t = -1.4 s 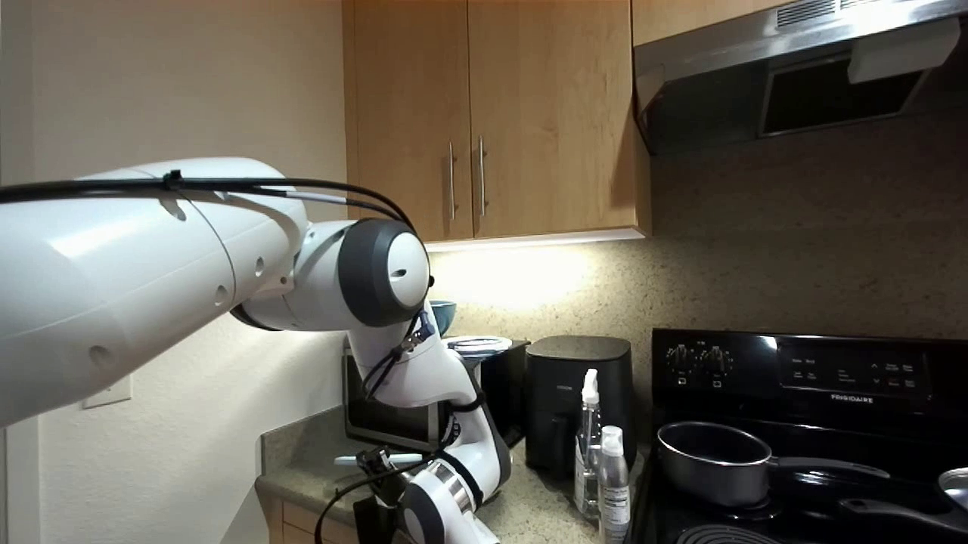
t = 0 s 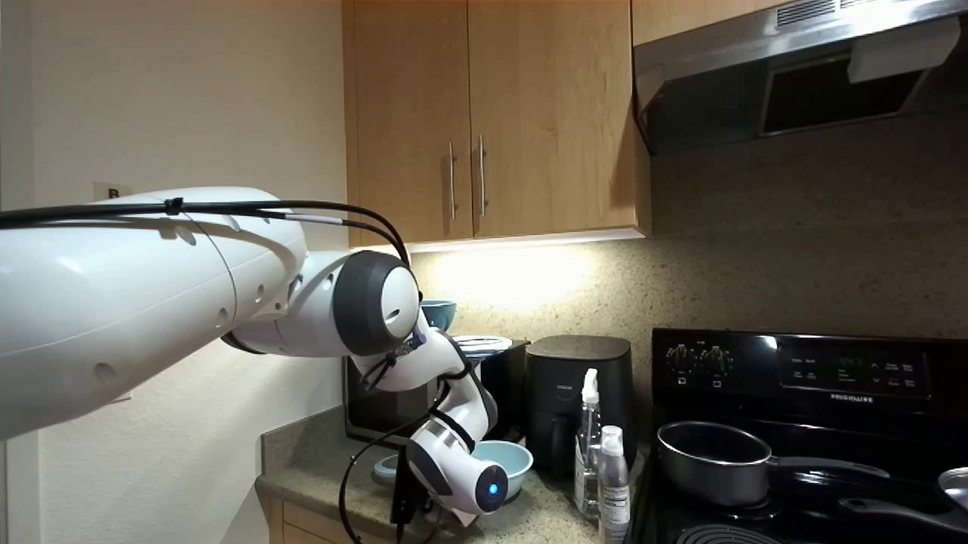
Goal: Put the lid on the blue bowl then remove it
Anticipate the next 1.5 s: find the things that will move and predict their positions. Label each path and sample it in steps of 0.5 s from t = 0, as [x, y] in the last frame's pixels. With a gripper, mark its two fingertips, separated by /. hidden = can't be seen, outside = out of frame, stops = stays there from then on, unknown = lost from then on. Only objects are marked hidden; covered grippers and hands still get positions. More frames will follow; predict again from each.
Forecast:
gripper: [412, 479]/[414, 465] [423, 484]/[429, 455] [436, 491]/[442, 451] [436, 491]/[442, 451]

